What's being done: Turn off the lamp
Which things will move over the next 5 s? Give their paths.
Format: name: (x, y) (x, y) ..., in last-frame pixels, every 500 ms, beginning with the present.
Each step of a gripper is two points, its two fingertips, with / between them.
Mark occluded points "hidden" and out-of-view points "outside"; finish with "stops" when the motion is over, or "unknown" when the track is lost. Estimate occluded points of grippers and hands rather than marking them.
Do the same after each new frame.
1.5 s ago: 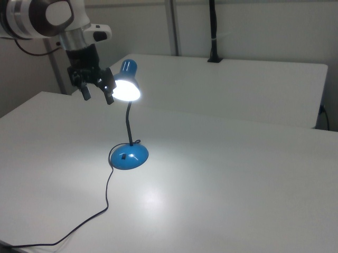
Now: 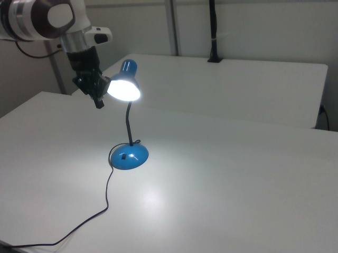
gripper: (102, 107)/(101, 107) (102, 107)/(101, 107) (102, 123)/(102, 123) (111, 148)/(110, 148) (120, 158)/(120, 158) (122, 162)/(122, 162) (124, 162)/(124, 162) stops

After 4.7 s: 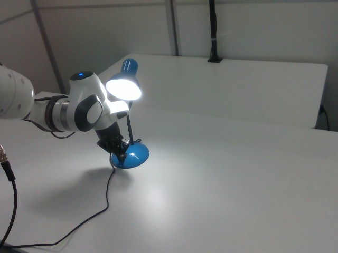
gripper: (123, 160)/(123, 160) (123, 160)/(123, 160) (124, 159)/(123, 159) (124, 159)/(124, 159) (124, 160)/(124, 160) (126, 154)/(126, 154) (126, 158)/(126, 158) (125, 161)/(125, 161) (118, 163)/(117, 163) (107, 135)/(105, 135) (110, 104)/(94, 103)

